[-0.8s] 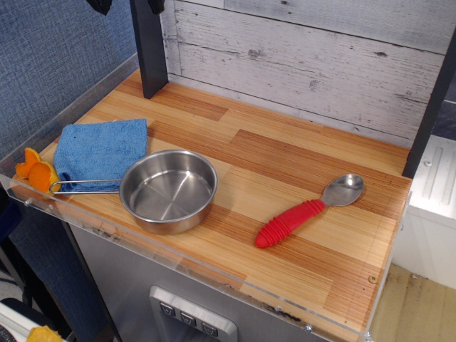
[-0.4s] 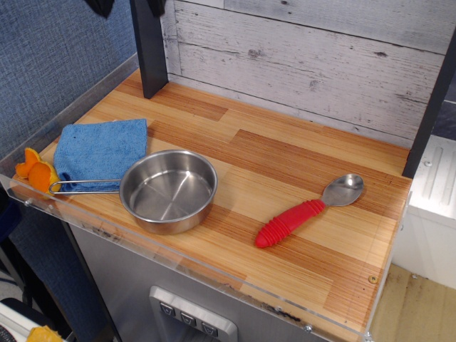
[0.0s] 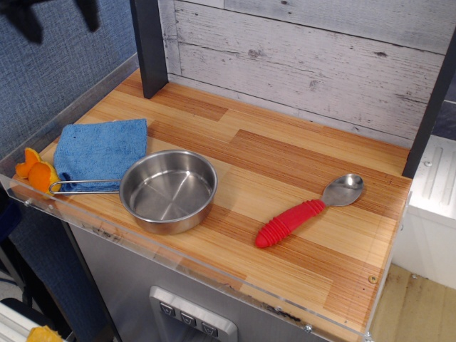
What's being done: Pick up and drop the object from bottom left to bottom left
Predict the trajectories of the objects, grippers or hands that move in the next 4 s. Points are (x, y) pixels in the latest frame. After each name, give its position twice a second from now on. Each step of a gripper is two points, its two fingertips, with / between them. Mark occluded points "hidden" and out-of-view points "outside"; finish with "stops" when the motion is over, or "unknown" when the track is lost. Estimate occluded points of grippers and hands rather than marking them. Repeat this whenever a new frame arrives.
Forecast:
black robot gripper: (38, 43)/(93, 31) (14, 99)/(56, 81) (0, 144)/(34, 122) (0, 170)/(34, 147) (0, 185)/(33, 161) (0, 167)/(39, 144) (0, 136)/(48, 114) (3, 104)/(59, 83) (20, 68)/(79, 48)

